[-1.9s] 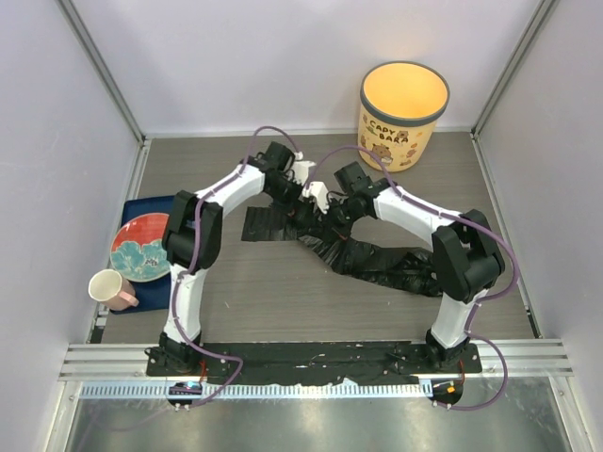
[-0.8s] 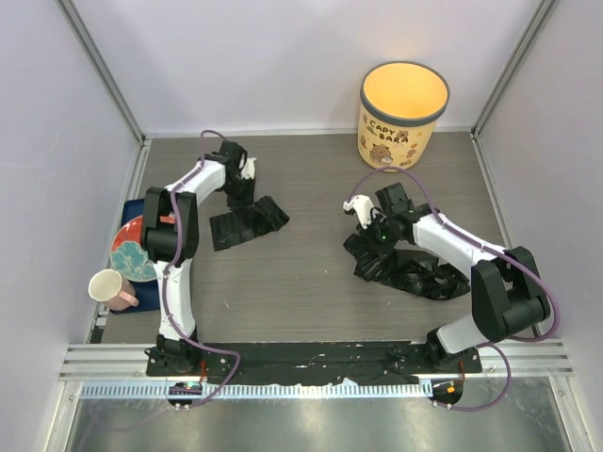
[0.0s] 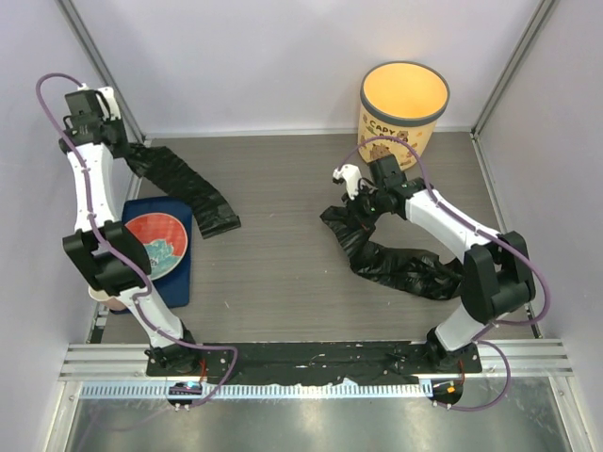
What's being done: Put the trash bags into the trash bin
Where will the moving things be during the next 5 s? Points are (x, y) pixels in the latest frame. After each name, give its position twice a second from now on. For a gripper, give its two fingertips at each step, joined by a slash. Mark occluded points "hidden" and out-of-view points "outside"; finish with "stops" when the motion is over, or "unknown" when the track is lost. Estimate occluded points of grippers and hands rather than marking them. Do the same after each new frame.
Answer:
unrolled black trash bag: (390, 260) (363, 232) (336, 205) (313, 199) (295, 211) (294, 211) (294, 211) (294, 211) (287, 214) stops
folded black trash bag roll: (185, 188) (184, 181) (182, 173) stops
yellow capybara trash bin: (401, 115) (401, 115) (401, 115) (401, 115) (401, 115) (401, 115) (395, 146) (389, 177) (373, 196) stops
grey bin rim ring: (405, 93) (405, 93) (405, 93) (405, 93) (405, 93) (405, 94) (400, 123) (394, 152) (376, 179) stops
robot's left gripper: (127, 152)/(127, 152) (122, 85)/(122, 85) (166, 153)/(166, 153) (175, 174)/(186, 172) (190, 153)/(211, 158) (231, 168)/(249, 181) (234, 173)/(252, 186) (250, 173)/(268, 184) (285, 178)/(297, 194) (304, 184)/(304, 209) (325, 178)/(327, 204)
robot's right gripper: (348, 225)/(348, 224) (337, 203)/(337, 203) (314, 170)/(314, 169) (260, 136)/(261, 135) (321, 117)/(340, 100) (379, 123)/(399, 102) (388, 142)/(389, 141) (369, 185)/(371, 183) (368, 197)/(384, 173) (444, 220)/(460, 195) (418, 216)/(423, 189)

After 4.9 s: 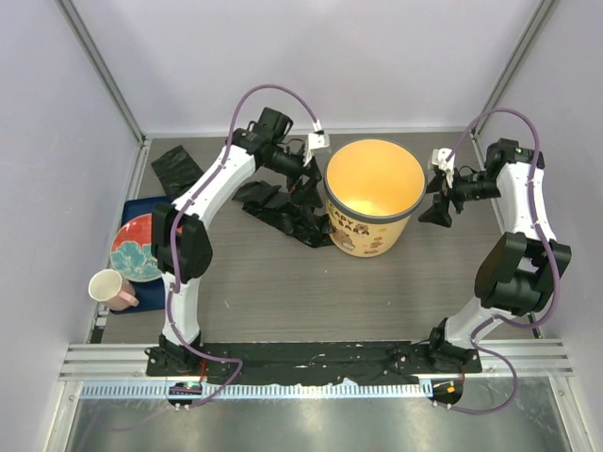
unrolled black trash bag: (286, 214) (286, 214) (286, 214) (286, 214) (286, 214) (286, 214) (287, 214) (291, 215) (289, 218) (282, 222) (276, 226)
yellow capybara trash bin: (372, 198) (378, 197) (377, 200) (377, 203) (377, 203) (377, 203) (377, 203) (377, 203) (377, 206) (376, 210) (375, 214)
grey bin rim ring: (374, 181) (380, 176) (380, 177) (380, 177) (369, 166) (324, 124) (300, 136) (302, 146) (302, 152) stops
robot's left gripper: (322, 181)/(324, 206) (329, 172)/(333, 198) (330, 166)/(331, 197) (328, 169)/(329, 202) (320, 166)/(324, 200) (280, 127)/(298, 152) (253, 141)/(272, 159) (305, 205)/(311, 232) (311, 212)/(312, 231) (288, 225)/(288, 225) (283, 185)/(283, 185)
robot's right gripper: (419, 218)/(424, 191) (420, 206)/(426, 176) (422, 211)/(428, 178) (422, 211)/(431, 177) (412, 212)/(424, 177) (339, 174)/(349, 145) (373, 146)/(393, 128) (398, 178)/(423, 163) (402, 191)/(427, 182) (412, 187)/(415, 186) (413, 187)/(416, 186)

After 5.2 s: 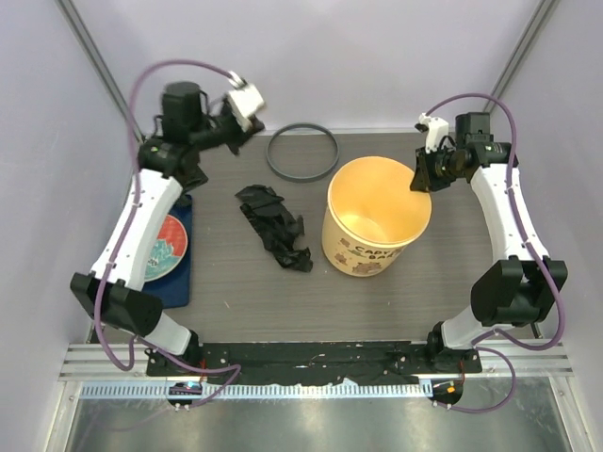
unrolled black trash bag: (274, 227) (274, 229) (275, 229) (276, 230) (270, 148) (290, 71) (335, 62) (334, 78) (349, 92) (344, 148) (333, 182)
yellow capybara trash bin: (375, 216) (362, 218) (370, 218) (374, 222) (356, 215) (336, 207) (326, 203) (322, 210) (316, 223) stops
robot's left gripper: (267, 129)/(268, 129) (262, 166)/(265, 201) (296, 228)/(286, 261) (296, 259)/(291, 267) (267, 123)/(267, 123) outside (340, 6)/(340, 7) (340, 3)/(341, 4) (359, 26)/(359, 26) (346, 115)/(346, 115) (333, 141)/(333, 141)
robot's right gripper: (411, 188)/(413, 187) (398, 187)/(401, 186) (408, 190)/(411, 189) (411, 193)/(413, 192) (397, 188)/(400, 187) (376, 184)/(379, 184) (367, 175)/(370, 175) (362, 183)/(365, 182) (357, 194)/(359, 194) (344, 196)/(366, 185) (366, 203)/(388, 179)

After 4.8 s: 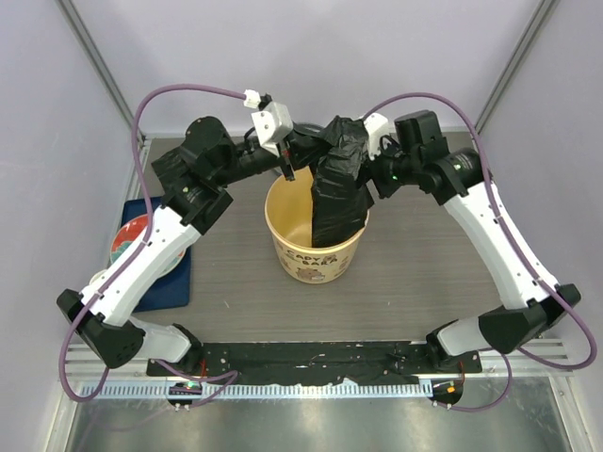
unrolled black trash bag: (338, 185) (324, 179) (314, 176) (314, 183) (319, 215) (319, 224) (318, 222) (325, 220) (339, 219) (344, 218) (346, 218)
robot's left gripper: (337, 139)/(337, 139) (323, 133)/(324, 134) (326, 142)/(326, 142) (325, 145)/(325, 146) (265, 167)/(265, 167) (247, 236)/(249, 257) (236, 141)/(254, 181) (324, 178)/(327, 210) (341, 182)/(342, 210) (354, 184)/(353, 209) (361, 181)/(358, 205)
robot's right gripper: (350, 197)/(373, 177) (396, 169)/(422, 154) (343, 149)/(358, 130) (343, 145)/(343, 145) (387, 174)/(387, 174) (385, 231)/(385, 231) (382, 227)/(382, 226) (381, 221)/(381, 221) stops

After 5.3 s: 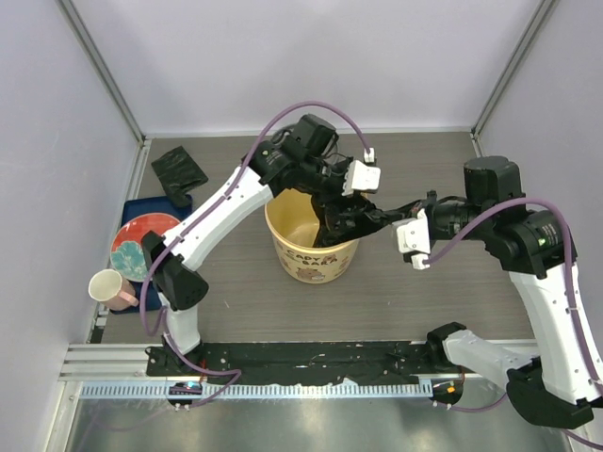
unrolled black trash bag: (347, 218) (324, 189) (315, 169) (309, 181) (315, 190) (321, 187) (320, 194) (332, 221) (334, 219) stops
robot's left gripper: (359, 200)/(359, 200) (324, 162)/(324, 162) (306, 141)/(306, 141) (312, 155)/(312, 155) (319, 162)/(319, 162) (273, 152)/(273, 152) (258, 169)/(258, 169) (290, 189)/(290, 189) (296, 189)/(296, 190) (281, 169)/(293, 183) (303, 144)/(311, 178)
robot's right gripper: (382, 214)/(382, 214) (384, 169)/(402, 141) (384, 208)/(395, 195) (319, 181)/(334, 177) (329, 169)/(329, 169) (384, 194)/(385, 193) (397, 219)/(400, 218) (389, 219)/(407, 196) (360, 220)/(369, 198) (359, 206)/(359, 205) (357, 201)/(357, 200)

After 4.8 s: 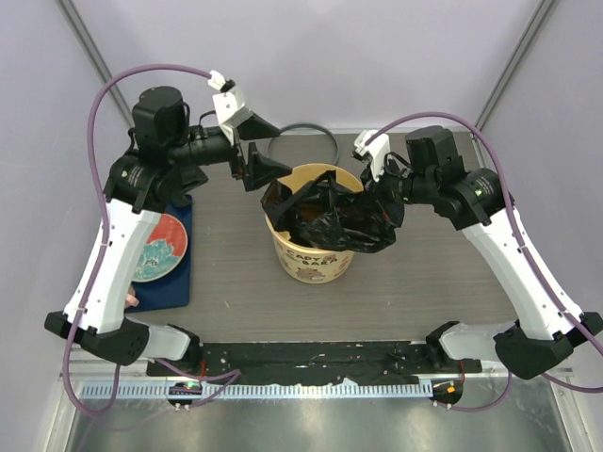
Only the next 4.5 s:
unrolled black trash bag: (332, 215) (331, 216) (333, 217) (328, 221) (329, 222) (332, 222) (330, 224) (326, 226) (324, 225) (320, 222)
robot's left gripper: (283, 135)/(294, 170) (326, 187)/(327, 194) (273, 277)/(272, 278) (257, 285)/(257, 286) (247, 251)/(251, 285) (269, 212)/(283, 245) (260, 266)/(257, 308) (272, 206)/(287, 240) (310, 176)/(311, 179) (303, 169)/(304, 169)
robot's right gripper: (358, 202)/(358, 201) (356, 193)/(356, 193) (366, 186)/(366, 186) (369, 187)/(369, 187) (367, 187)/(367, 187) (364, 179)/(364, 179) (363, 176)/(363, 176) (356, 178)/(357, 178) (347, 178)/(355, 171) (360, 188)/(377, 172)

